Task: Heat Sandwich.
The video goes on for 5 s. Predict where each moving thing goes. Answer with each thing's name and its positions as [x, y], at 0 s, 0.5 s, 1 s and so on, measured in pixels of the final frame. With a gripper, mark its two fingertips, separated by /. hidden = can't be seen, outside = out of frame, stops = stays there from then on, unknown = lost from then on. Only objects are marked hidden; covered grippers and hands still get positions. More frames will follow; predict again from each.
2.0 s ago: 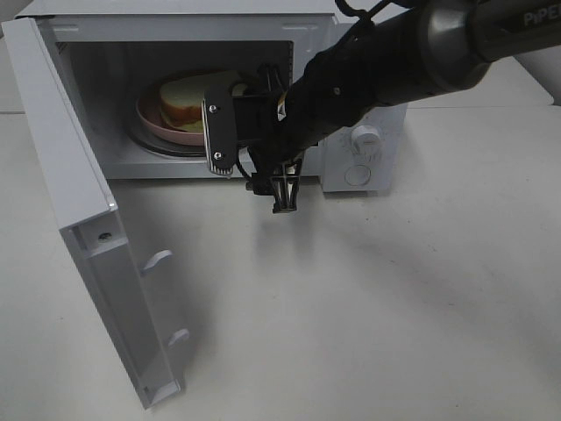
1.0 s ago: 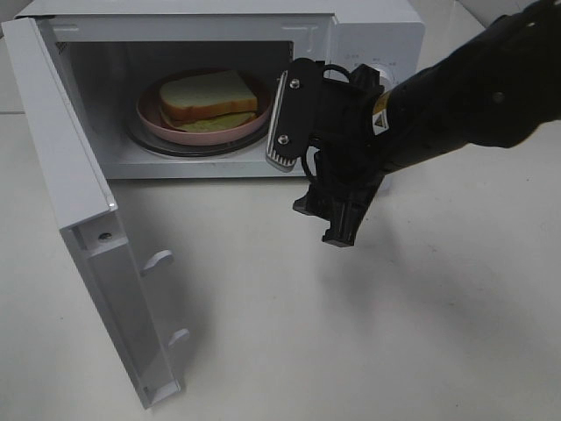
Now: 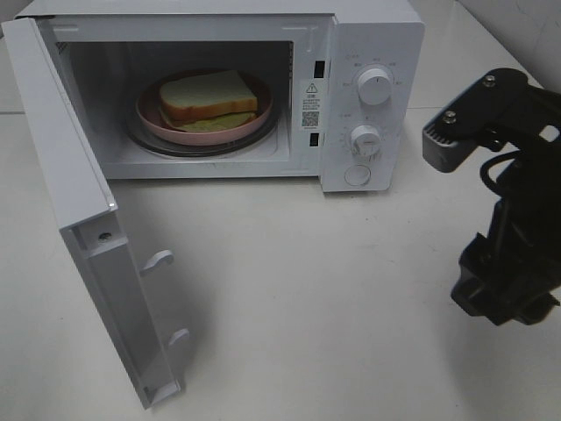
right gripper: [456, 296]/[513, 224] [536, 324]/[559, 294] outside outside outside outside outside outside outside outside outside

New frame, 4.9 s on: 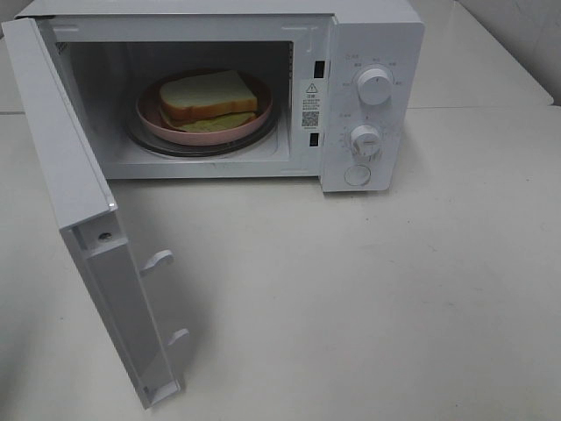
white microwave door: [90, 209] [90, 209] [90, 209] [90, 209] [103, 199] [134, 173] [163, 148] [175, 127] [177, 112] [178, 109] [178, 107]
left gripper: outside outside outside outside [26, 148]/[24, 142] [88, 148]/[84, 141] [145, 143]/[140, 135] [188, 116]/[182, 109] [232, 95]/[224, 90] [262, 94]/[254, 89] [275, 95]/[267, 89]

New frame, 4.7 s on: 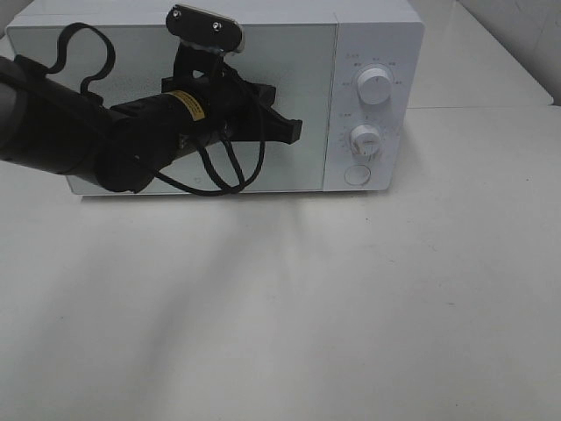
left gripper: [274, 94]/[266, 89] [275, 95]/[268, 90] [264, 102]/[256, 97] [234, 118]/[225, 113] [236, 235]/[178, 223] [150, 243]/[63, 231] outside outside outside outside outside

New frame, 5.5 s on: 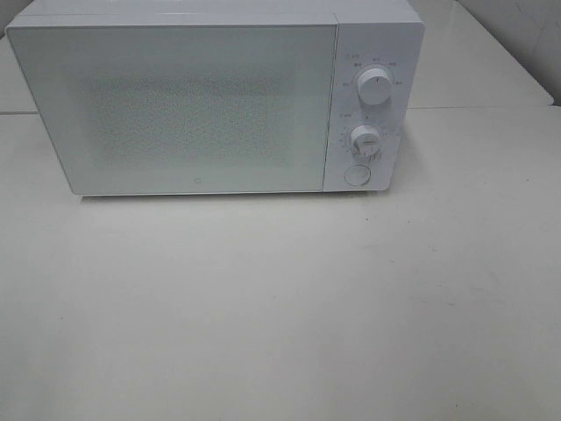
right gripper: outside outside outside outside outside outside outside outside [510, 47]/[552, 41] [536, 63]/[559, 64] [484, 87]/[546, 94]

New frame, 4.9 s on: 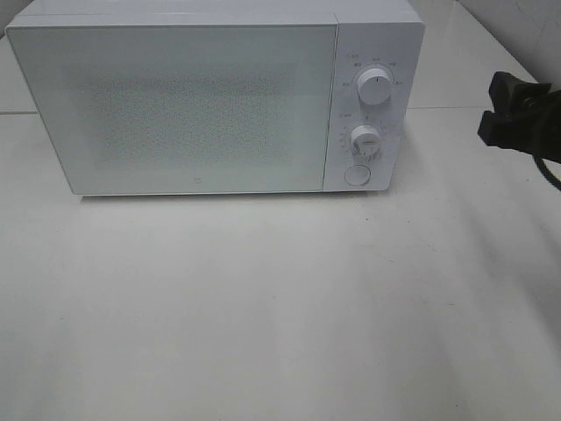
right gripper: [497, 76]/[557, 83] [431, 132]/[503, 136] [384, 144]/[455, 147] [352, 151]/[421, 152] [348, 144]/[410, 146] [344, 138]/[399, 139] [346, 139]/[393, 140] [348, 140]/[387, 141] [350, 140]/[382, 141] stops

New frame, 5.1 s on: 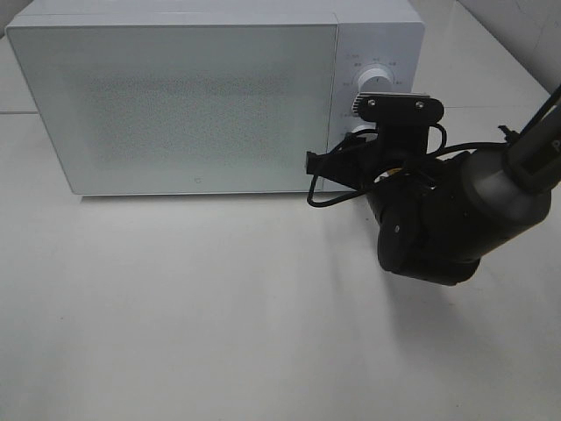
right gripper: [352, 139]/[380, 142] [355, 133]/[377, 148] [361, 128]/[370, 153] [367, 126]/[364, 154] [370, 126]/[361, 153] [370, 125]/[361, 156] [368, 120]/[357, 167] [364, 112]/[352, 179] [363, 111]/[352, 195] [356, 142]/[366, 217] [335, 179]/[373, 232]

